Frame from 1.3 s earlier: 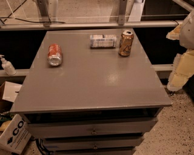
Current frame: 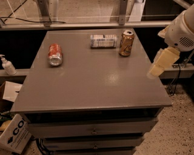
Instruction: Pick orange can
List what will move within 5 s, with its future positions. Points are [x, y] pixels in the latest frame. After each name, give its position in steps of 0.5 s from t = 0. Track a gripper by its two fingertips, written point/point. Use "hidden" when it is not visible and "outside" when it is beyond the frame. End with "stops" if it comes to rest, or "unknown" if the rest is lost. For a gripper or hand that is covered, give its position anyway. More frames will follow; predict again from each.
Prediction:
robot gripper: [150, 76]/[159, 34] [146, 72]/[159, 37] [141, 68]/[157, 39] [135, 64]/[153, 40] [128, 63]/[146, 40] [120, 61]/[140, 41] [114, 59]/[133, 40] [110, 57]/[127, 40] [110, 52]/[125, 38] [112, 47]/[121, 37] [115, 44]/[121, 38]

